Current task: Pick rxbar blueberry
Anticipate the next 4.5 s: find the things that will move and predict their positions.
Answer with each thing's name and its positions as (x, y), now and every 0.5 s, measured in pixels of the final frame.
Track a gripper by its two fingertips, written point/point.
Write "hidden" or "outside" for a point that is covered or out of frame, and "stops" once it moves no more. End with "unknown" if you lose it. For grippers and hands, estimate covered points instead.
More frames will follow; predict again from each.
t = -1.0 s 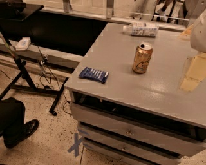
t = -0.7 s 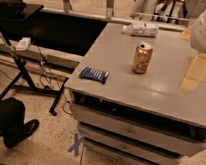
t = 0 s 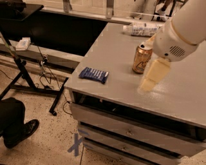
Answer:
blue RXBAR snack bar: (94, 75) (94, 75) (94, 75) (94, 75) (94, 75) (94, 75) (97, 75) (100, 72) (101, 63) (99, 53)
robot gripper: (142, 92)/(144, 44) (117, 96)/(122, 52) (97, 96)/(106, 55) (87, 93)/(98, 57) (83, 92)/(94, 59) (85, 84)/(92, 66) (89, 80)/(94, 69) (93, 75)/(96, 67) (94, 66)/(97, 58) (91, 55)/(95, 47)

